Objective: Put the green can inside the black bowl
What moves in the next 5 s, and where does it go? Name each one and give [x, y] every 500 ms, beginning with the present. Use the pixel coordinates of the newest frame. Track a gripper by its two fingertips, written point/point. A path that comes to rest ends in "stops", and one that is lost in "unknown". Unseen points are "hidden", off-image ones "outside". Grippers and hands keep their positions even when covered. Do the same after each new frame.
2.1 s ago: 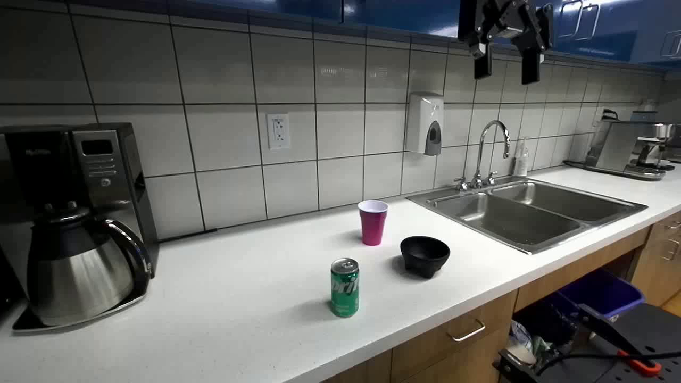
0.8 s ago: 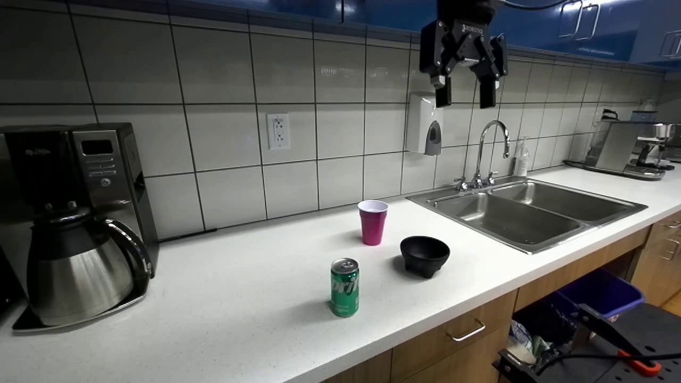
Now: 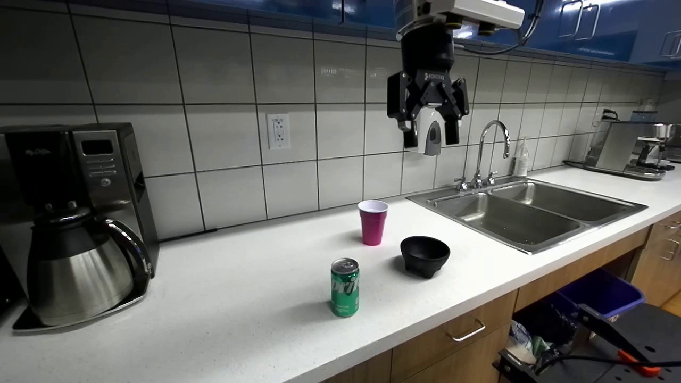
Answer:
gripper: [449, 145]/[413, 148] [431, 166]/[396, 171] [420, 181]/[385, 189] [408, 197]/[374, 206] [395, 216]/[362, 228] [383, 231]/[349, 245] [374, 243]/[340, 258] [369, 258]/[336, 273] [366, 266]/[333, 281] [367, 272]/[334, 288] [368, 276]/[336, 292]

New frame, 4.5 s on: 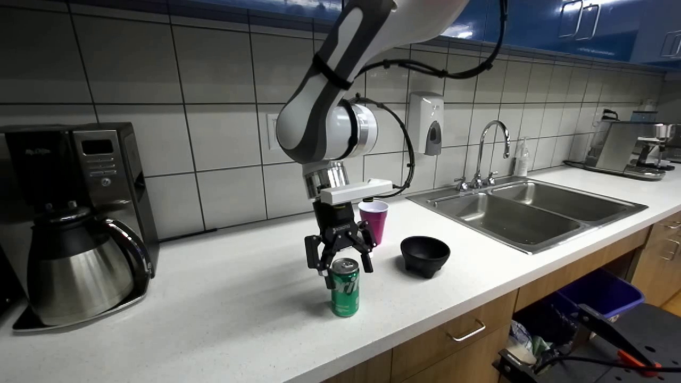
green soda can: [345, 287] [345, 287] [345, 287] [343, 285] [341, 283] [341, 271] [350, 258] [366, 245] [384, 239] [399, 235] [409, 232]
gripper: [367, 272]/[334, 287] [369, 276]/[336, 292] [365, 280]/[336, 294] [362, 285]/[341, 295] [357, 282]/[336, 292] [356, 271]/[335, 280] [365, 259]/[344, 267] [381, 247]/[359, 255] [400, 242]/[377, 248] [417, 238]/[393, 242] [426, 234]/[402, 238]

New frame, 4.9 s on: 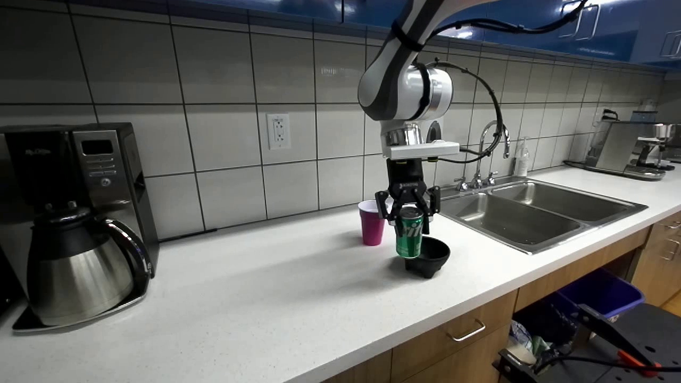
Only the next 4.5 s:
green soda can: [409, 232] [414, 231] [420, 230] [423, 232] [423, 237] [422, 243] [421, 247] stops
gripper: [425, 235]/[401, 238] [430, 232]/[406, 235] [439, 232]/[414, 233] [438, 237]/[413, 237] [433, 241]/[410, 241] [435, 247]/[410, 246] [441, 242]/[405, 241] [437, 234]/[402, 232] [431, 223]/[395, 221] [435, 222]/[397, 223]

